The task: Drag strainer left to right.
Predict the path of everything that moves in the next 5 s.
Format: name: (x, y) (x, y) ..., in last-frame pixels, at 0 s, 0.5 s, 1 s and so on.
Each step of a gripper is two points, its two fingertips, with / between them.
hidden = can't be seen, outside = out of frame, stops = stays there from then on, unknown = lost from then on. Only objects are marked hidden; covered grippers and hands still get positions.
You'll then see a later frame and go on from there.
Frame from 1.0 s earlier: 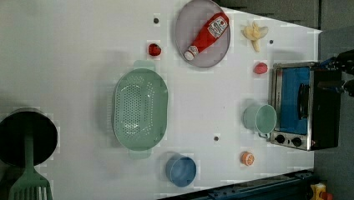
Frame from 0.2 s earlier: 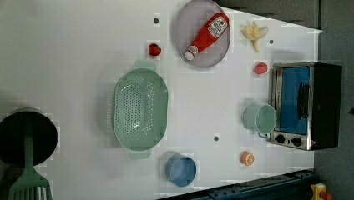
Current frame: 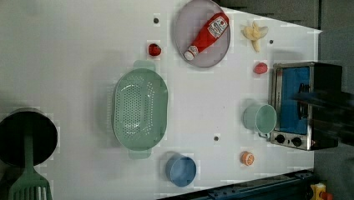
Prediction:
green oval strainer: (140, 109) (140, 109) (140, 109) (142, 110) (155, 111) (169, 110) (183, 109) (206, 108) (220, 105) (233, 106) (240, 108)
black robot gripper: (291, 97)/(311, 125) (176, 118)/(196, 143) (150, 110)/(159, 138) (145, 101)/(150, 128) (159, 100)/(162, 126) (172, 99)/(175, 125) (186, 98)/(188, 123) (208, 97)/(209, 120) (224, 95)/(224, 117) (238, 96)/(238, 118) (247, 97)/(249, 118)

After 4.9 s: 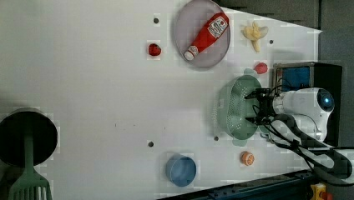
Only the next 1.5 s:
black robot gripper: (244, 98)/(245, 118) (254, 94)/(262, 117) (291, 96)/(302, 121) (319, 117)/(332, 142)

